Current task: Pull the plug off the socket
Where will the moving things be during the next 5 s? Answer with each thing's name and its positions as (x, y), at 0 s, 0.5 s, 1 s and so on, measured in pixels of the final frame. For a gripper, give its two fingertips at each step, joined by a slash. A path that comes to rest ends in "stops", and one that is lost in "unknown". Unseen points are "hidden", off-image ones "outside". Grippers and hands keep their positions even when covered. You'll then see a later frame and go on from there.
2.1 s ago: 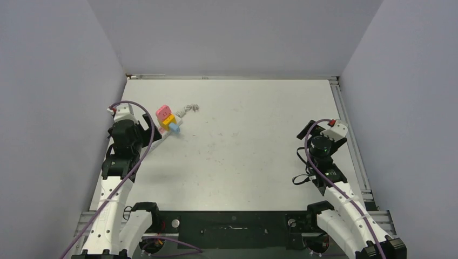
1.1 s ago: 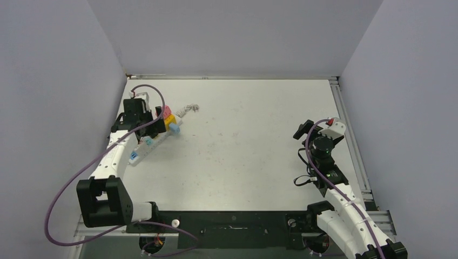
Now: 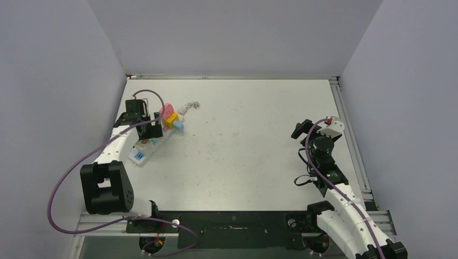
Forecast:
white power strip: (157, 140) (162, 139) (167, 138) (184, 138) (194, 137) (194, 137) (194, 137) (199, 138) (209, 140) (218, 141) (223, 142)
white cube plug: (144, 142) (148, 142) hidden hidden (198, 143) (198, 143) (198, 143) hidden hidden hidden (230, 149)
black adapter with cable: hidden hidden hidden hidden hidden (190, 130) (190, 130) hidden hidden (217, 133) (224, 133)
pink plug: (166, 111) (169, 109) (172, 107) (180, 106) (184, 106) (184, 107) (184, 107) (190, 108) (201, 110) (214, 111) (225, 110)
yellow cube socket: (171, 120) (174, 118) (176, 117) (183, 115) (187, 114) (188, 115) (188, 115) (193, 116) (203, 118) (214, 119) (222, 119)
light blue plug: (178, 126) (182, 123) (185, 121) (195, 116) (199, 113) (199, 113) (199, 113) (205, 114) (215, 115) (225, 118) (233, 120)
robot's left gripper: (138, 138)/(159, 135) (136, 141)/(157, 136) (149, 145)/(170, 142) (185, 148)/(203, 153) (169, 132)/(188, 132) (158, 132)/(178, 129) (154, 130)/(174, 126) (152, 130)/(172, 126) (162, 134)/(181, 131) (190, 140)/(206, 137) (205, 149)/(219, 142)
robot's right gripper: (298, 124)/(319, 132) (299, 123)/(319, 131) (299, 123)/(319, 131) (297, 125)/(317, 132) (281, 122)/(301, 126) (202, 141)/(222, 134) (188, 148)/(208, 140) (191, 149)/(207, 143) (210, 150)/(222, 146) (226, 151)/(239, 148) (225, 150)/(237, 149)

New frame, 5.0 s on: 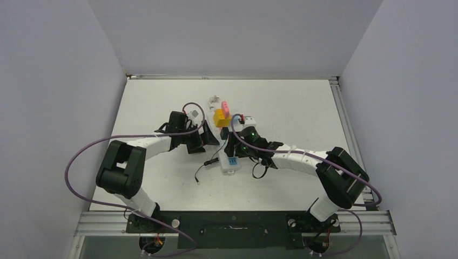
robot's left gripper: (206, 149)/(219, 143) (211, 151)/(219, 145) (213, 149)/(218, 146) stops

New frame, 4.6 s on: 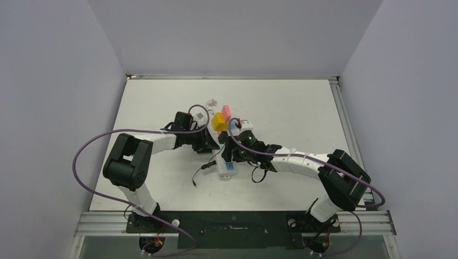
white cube plug: hidden (230, 152) hidden hidden hidden hidden (288, 147) (289, 149) hidden hidden (290, 149)
black adapter with cable: (223, 137) (224, 137) (224, 137) (224, 137) (227, 139) (228, 140) (229, 141) stops
pink plug: (226, 113) (227, 113) (229, 113) (230, 114) (234, 115) (236, 116) (238, 117) (239, 118) stops
yellow cube socket: (220, 122) (221, 122) (223, 122) (224, 122) (227, 123) (229, 124) (230, 125) stops
light blue plug: (231, 125) (232, 125) (233, 125) (234, 125) (237, 127) (240, 129) (241, 130) (242, 131) (244, 132) hidden hidden
robot's right gripper: (223, 155)/(235, 154) (225, 154)/(236, 153) (225, 153)/(237, 152) (226, 151)/(238, 150) (261, 138)/(274, 140) (279, 143)/(290, 148) (280, 142)/(293, 149) (285, 139)/(301, 148) (276, 134)/(293, 141) (232, 145)/(248, 147) (227, 143)/(240, 145)

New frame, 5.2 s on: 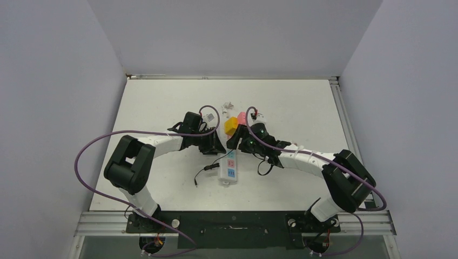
black adapter with cable: (232, 142) (232, 142) (232, 142) (233, 143) (234, 144) (235, 145) (237, 143) (246, 137) (266, 126) (282, 139) (280, 147)
robot's right gripper: (228, 143)/(239, 145) (228, 139)/(237, 141) (232, 139)/(237, 141) (234, 140)/(239, 141) (232, 141)/(237, 142) (236, 141)/(242, 143) (235, 141)/(240, 143) (241, 134)/(247, 135) (270, 119)/(276, 121) (280, 136)/(286, 138) (278, 142)/(284, 144)

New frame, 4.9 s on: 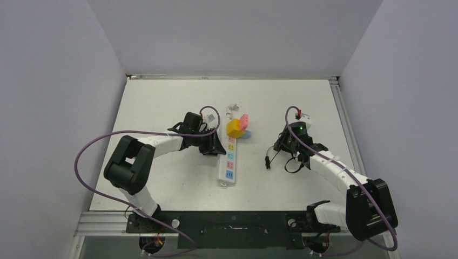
white power strip: (228, 150) (228, 150) (228, 150) (228, 150) (228, 153) (227, 160) (227, 168) stops
black adapter with cable: (280, 147) (278, 149) (278, 150) (278, 150) (277, 150) (275, 152) (273, 155) (269, 161) (269, 162) (266, 162) (265, 162)
pink plug: (244, 122) (244, 122) hidden hidden hidden hidden (233, 133) (228, 136) (228, 136) hidden hidden
yellow cube socket: (235, 129) (235, 129) (235, 129) (235, 129) (234, 131) (232, 136) (228, 142) (227, 146) stops
robot's left gripper: (221, 154)/(225, 152) (221, 154)/(225, 152) (221, 154)/(225, 152) (221, 154)/(225, 152) (221, 154)/(225, 152) (215, 156)/(226, 153) (207, 138)/(221, 137) (213, 147)/(222, 146) (217, 148)/(224, 146) (221, 146)/(224, 146) (222, 146)/(224, 145)
robot's right gripper: (278, 142)/(284, 144) (275, 142)/(287, 146) (261, 133)/(277, 137) (238, 126)/(252, 128) (239, 123)/(247, 125) (240, 122)/(245, 122) (232, 135)/(236, 135) (228, 140)/(233, 140) (228, 140)/(232, 140) (227, 143)/(233, 142) (227, 144)/(231, 143)

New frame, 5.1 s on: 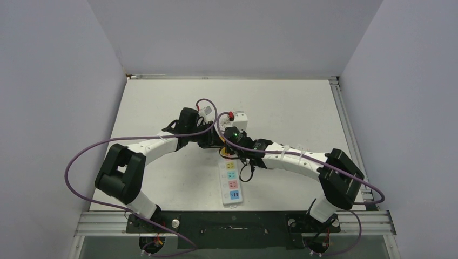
black adapter with cable: (265, 162) (265, 162) (265, 162) (266, 162) (266, 162) (266, 162) (266, 162) (269, 161) (276, 153) stops
pink plug: hidden hidden hidden hidden hidden hidden hidden (234, 126) (264, 125) (271, 134) (268, 140)
robot's left gripper: (222, 146)/(224, 145) (222, 145)/(225, 144) (222, 145)/(225, 144) (223, 145)/(225, 145) (223, 145)/(226, 145) (225, 145)/(227, 144) (225, 145)/(228, 145) (225, 145)/(228, 145) (218, 146)/(229, 145) (212, 138)/(226, 139) (211, 142)/(226, 142)
robot's right gripper: (227, 144)/(231, 143) (227, 143)/(232, 142) (227, 142)/(232, 142) (228, 143)/(233, 143) (229, 142)/(234, 142) (230, 143)/(235, 142) (230, 143)/(235, 142) (231, 135)/(235, 135) (257, 129)/(262, 130) (267, 141)/(271, 142) (267, 144)/(276, 147)

